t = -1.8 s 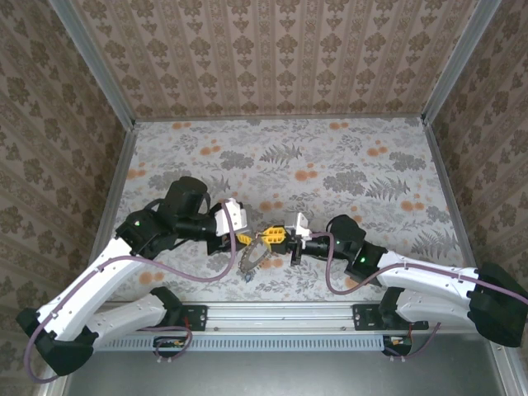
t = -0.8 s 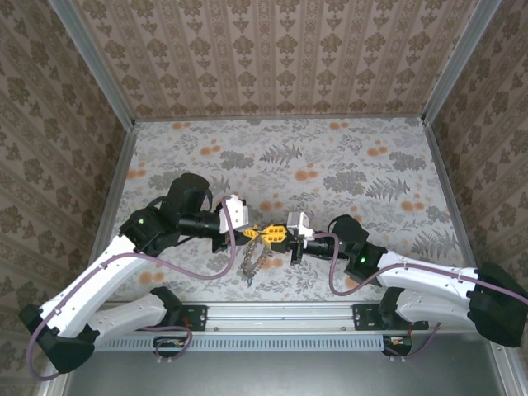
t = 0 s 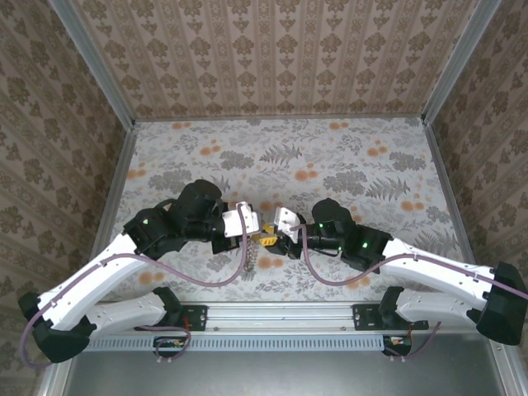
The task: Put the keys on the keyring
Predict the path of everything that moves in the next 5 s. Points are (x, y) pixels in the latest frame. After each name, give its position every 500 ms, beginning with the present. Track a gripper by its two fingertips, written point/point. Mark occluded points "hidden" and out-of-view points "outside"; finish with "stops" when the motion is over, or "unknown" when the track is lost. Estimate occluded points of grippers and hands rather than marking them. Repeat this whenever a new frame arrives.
large metal keyring with tagged keys: (252, 251) (252, 251) (252, 252) (256, 253) (257, 253) (258, 252) (264, 252) stops
key with red tag: hidden hidden hidden hidden (253, 237) (256, 240) (260, 242) stops
robot's left gripper: (251, 230)/(251, 231) (252, 232)/(252, 233) (252, 232)/(252, 233) (252, 227)/(253, 236) (246, 225)/(249, 239) (254, 228)/(255, 243) (251, 231)/(255, 252) (264, 234)/(267, 251) (251, 230)/(257, 252) (259, 236)/(263, 254) (265, 233)/(269, 251)
robot's right gripper: (260, 240)/(262, 231) (259, 240)/(261, 231) (255, 235)/(256, 230) (260, 233)/(260, 233) (262, 233)/(262, 233) (261, 235)/(261, 235) (269, 234)/(269, 233) stops

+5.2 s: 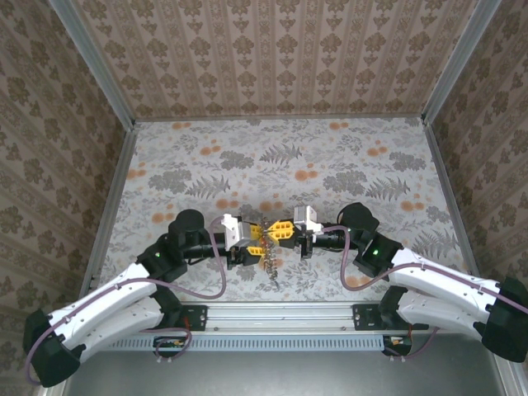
robot's left gripper: (267, 237)/(269, 250) (263, 242)/(264, 252) (252, 236)/(257, 257) (255, 242)/(258, 261) (260, 237)/(263, 257) (260, 237)/(263, 256) (261, 238)/(263, 252) (250, 240)/(253, 254) (259, 239)/(262, 255) (262, 236)/(264, 253) (265, 240)/(266, 252)

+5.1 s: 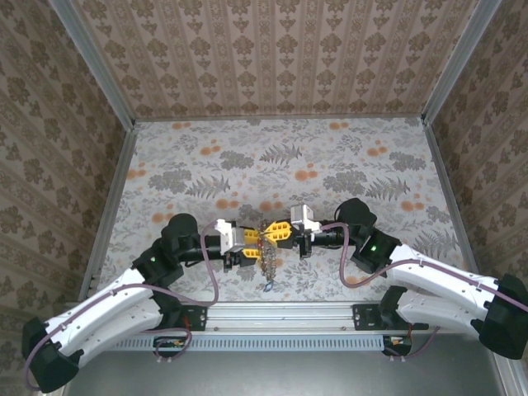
large metal keyring with tagged keys: (268, 252) (264, 254) (264, 255) (263, 256) (262, 258) (261, 259) (259, 260) (257, 261) (256, 255) (254, 248) (254, 236)
key with red tag: (260, 244) (259, 246) (260, 247) (258, 248) (255, 249) (252, 249) (249, 248) (246, 248) hidden hidden hidden
robot's left gripper: (265, 240)/(266, 252) (263, 244)/(264, 253) (263, 247)/(264, 260) (263, 253)/(263, 259) (263, 250)/(263, 261) (262, 252)/(261, 260) (262, 253)/(261, 258) (259, 254)/(259, 256) (248, 247)/(248, 249) (245, 233)/(245, 235) (242, 204)/(241, 206)
robot's right gripper: (265, 234)/(265, 234) (265, 237)/(265, 237) (265, 237)/(265, 237) (264, 238)/(264, 238) (263, 240)/(263, 240) (261, 241)/(261, 241) (259, 242)/(259, 242) (258, 244)/(258, 244) (259, 245)/(259, 245) (259, 237)/(259, 237) (274, 233)/(278, 219)

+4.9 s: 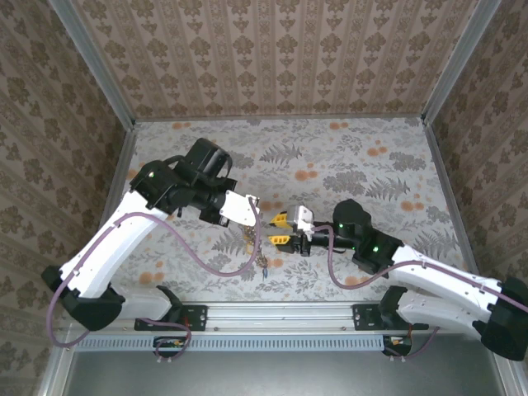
large metal keyring with tagged keys: (253, 242) (256, 213) (260, 185) (273, 187) (278, 196) (276, 203) (273, 209) (271, 216) (256, 248) (259, 252) (263, 245)
key with red tag: hidden hidden hidden hidden hidden hidden hidden hidden hidden (248, 216) (258, 212)
robot's left gripper: (243, 209)/(243, 211) (240, 176)/(239, 177) (245, 150)/(244, 152) (257, 148)/(256, 150) (269, 157)/(268, 158) (272, 164)/(272, 165) (265, 173)/(264, 175) (251, 193)/(251, 195) (233, 222)/(232, 223) (240, 223)/(240, 224) (255, 222)/(254, 223)
robot's right gripper: (268, 237)/(270, 224) (288, 238)/(303, 202) (293, 245)/(307, 210) (297, 240)/(314, 207) (285, 229)/(300, 207) (277, 216)/(289, 201) (281, 213)/(285, 208) (278, 223)/(280, 222) (267, 249)/(267, 248) (270, 247)/(271, 246) (286, 240)/(292, 238)

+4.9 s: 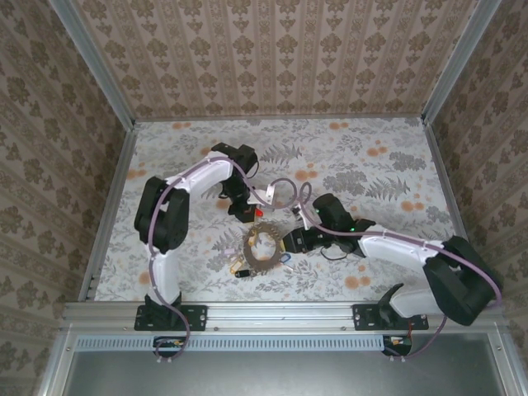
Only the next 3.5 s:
robot's left gripper: (253, 223)/(253, 224) (254, 217)/(254, 220) (244, 191)/(248, 210) (209, 165)/(230, 187) (170, 191)/(198, 198) (168, 184)/(196, 187) (161, 189)/(189, 189) (161, 188)/(189, 188)
robot's right gripper: (281, 245)/(286, 243) (306, 230)/(317, 225) (320, 219)/(339, 212) (347, 192)/(383, 183) (348, 207)/(380, 200) (347, 194)/(376, 189) (351, 181)/(379, 179) (351, 182)/(379, 181)

